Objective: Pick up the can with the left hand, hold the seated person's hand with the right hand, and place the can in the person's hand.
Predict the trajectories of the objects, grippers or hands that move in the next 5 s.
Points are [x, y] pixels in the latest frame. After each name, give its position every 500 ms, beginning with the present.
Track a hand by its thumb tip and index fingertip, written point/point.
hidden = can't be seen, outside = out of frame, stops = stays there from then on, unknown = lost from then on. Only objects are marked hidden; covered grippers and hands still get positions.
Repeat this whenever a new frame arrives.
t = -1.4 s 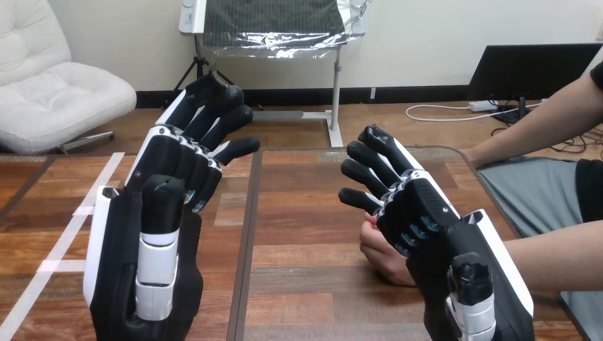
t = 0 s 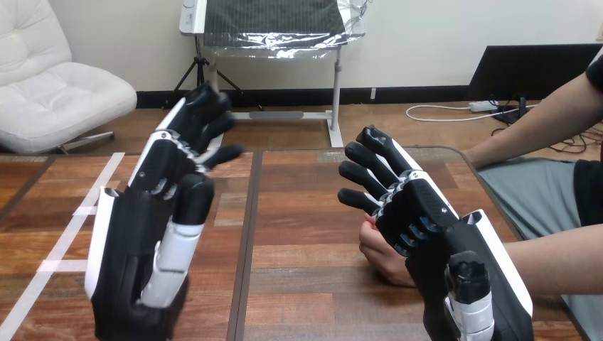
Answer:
left robot hand: [198, 179]/[207, 87] [207, 189]/[188, 103] [217, 199]/[168, 120] [213, 202]/[148, 127] [200, 199]/[127, 128] [190, 199]/[110, 131] [187, 198]/[110, 134] [184, 191]/[110, 133] [181, 186]/[110, 134] [182, 185]/[109, 137] [184, 188]/[115, 143]
right robot hand: [466, 257]/[367, 130] [464, 256]/[366, 130] [462, 256]/[365, 131] [460, 255]/[364, 131] [459, 255]/[363, 132] [460, 254]/[363, 133] [461, 253]/[363, 133] [464, 252]/[364, 134] [459, 251]/[359, 138] stops

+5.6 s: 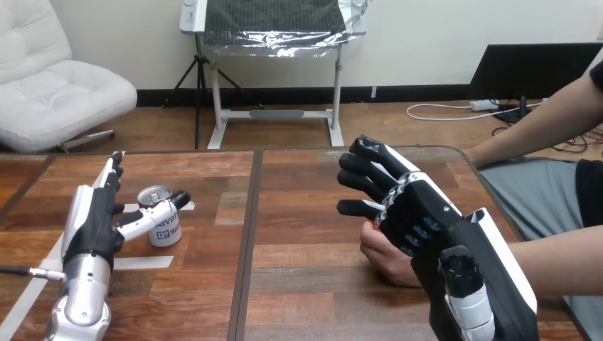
left robot hand: [186, 196]/[120, 154] [189, 203]/[123, 161] [191, 206]/[130, 169] [191, 212]/[131, 180] [192, 213]/[135, 185] [194, 213]/[139, 186] [196, 212]/[144, 187] [198, 210]/[148, 186] [200, 209]/[153, 184] [195, 212]/[153, 184] [190, 216]/[153, 186]
right robot hand: [457, 252]/[357, 140] [460, 253]/[356, 141] [464, 254]/[356, 142] [467, 254]/[356, 142] stops

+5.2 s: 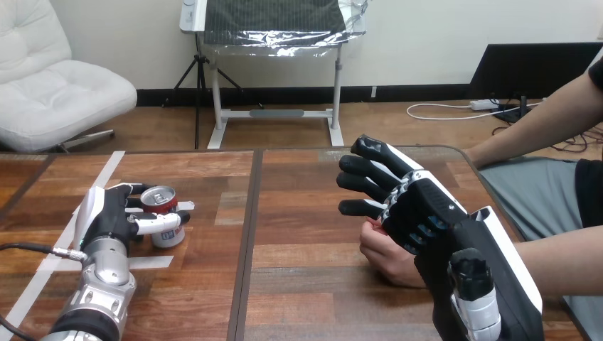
red and white drink can: [163, 217] [166, 219] [167, 222] [168, 222] [172, 221] [180, 215] [196, 197] [207, 194] [218, 205] [226, 213] [234, 204]
left robot hand: [187, 217]/[153, 187] [186, 217]/[153, 192] [187, 219]/[155, 195] [190, 220]/[157, 195] [193, 220]/[160, 194] [201, 215]/[168, 187] [218, 200]/[186, 170] [228, 198]/[196, 165] [237, 209]/[208, 175] [246, 216]/[217, 180] [254, 209]/[225, 171]
right robot hand: [470, 255]/[358, 140] [470, 256]/[359, 142] [470, 256]/[360, 143] [470, 256]/[360, 142] [469, 254]/[362, 141] [463, 250]/[366, 138] [441, 245]/[370, 135] [430, 247]/[366, 149] [409, 242]/[367, 158] [397, 239]/[376, 159] [396, 231]/[388, 152]

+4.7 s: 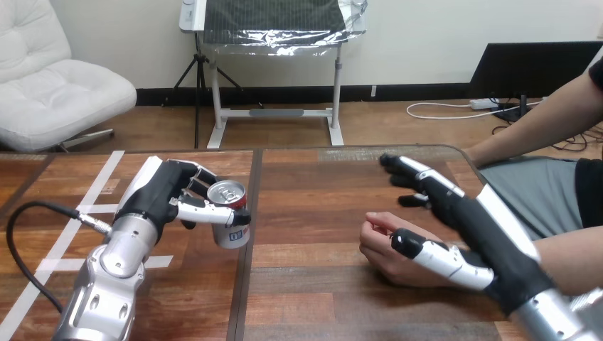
red and white drink can: [229, 214] [237, 198] [248, 171] [256, 156] [260, 149] [263, 145] [264, 143] [264, 142] [264, 141] stops
left robot hand: [249, 218]/[220, 181] [257, 203]/[228, 164] [269, 180]/[238, 134] [277, 167]/[248, 116] [283, 161]/[256, 109] [286, 158]/[260, 104] [286, 156]/[261, 102] [286, 155]/[262, 101] [286, 154]/[261, 99] stops
right robot hand: [394, 236]/[381, 158] [397, 228]/[393, 148] [401, 207]/[400, 118] [407, 207]/[406, 109] [416, 228]/[411, 131] [424, 248]/[417, 156] [430, 255]/[422, 168] [436, 263]/[427, 180] [444, 272]/[431, 191] [453, 284]/[435, 198] [462, 296]/[439, 206]

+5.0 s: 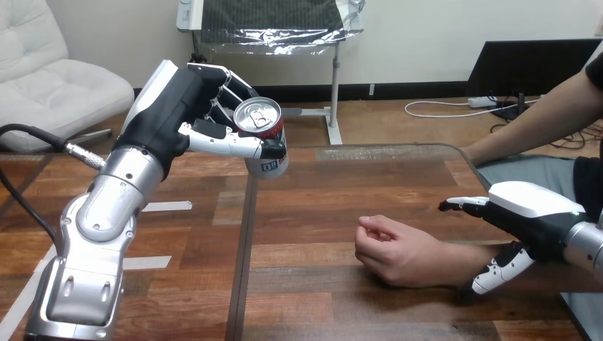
right robot hand: [462, 296]/[439, 206] [464, 300]/[436, 211] [464, 304]/[434, 216] [465, 307]/[433, 221] [469, 310]/[435, 226] [471, 310]/[437, 230] [470, 309]/[438, 233] [468, 306]/[439, 235] [464, 302]/[438, 234] [459, 298]/[436, 233] [456, 295]/[436, 232]

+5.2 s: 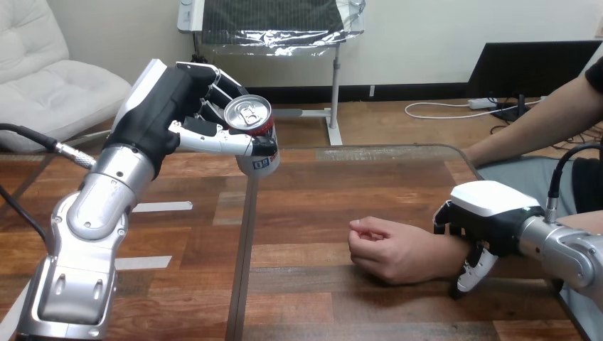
red and white drink can: [253, 136] [253, 136] [253, 135] [253, 135] [254, 139] [260, 154] [272, 166] [287, 170] [302, 174] [320, 175] [331, 170]
left robot hand: [275, 148]/[249, 94] [275, 148]/[249, 94] [274, 147]/[249, 94] [275, 148]/[249, 95] [277, 152]/[250, 99] [281, 166]/[254, 115] [291, 175]/[266, 127] [306, 177]/[281, 133] [321, 180]/[296, 138] [340, 182]/[317, 141] [351, 175]/[328, 137]
right robot hand: [454, 294]/[436, 232] [450, 292]/[436, 232] [448, 291]/[436, 232] [446, 291]/[436, 232] [443, 288]/[436, 231] [438, 278]/[433, 221] [430, 264]/[427, 206] [420, 256]/[419, 199] [411, 249]/[412, 191] [403, 242]/[405, 185] [399, 236]/[403, 181]
person's hand: [351, 223]/[369, 235] [351, 224]/[369, 236] [350, 222]/[367, 235] [350, 219]/[363, 234] [352, 212]/[351, 233] [360, 186]/[314, 229] [360, 165]/[299, 222] [352, 154]/[289, 217] [343, 144]/[280, 211] [341, 130]/[285, 187] [348, 122]/[298, 176]

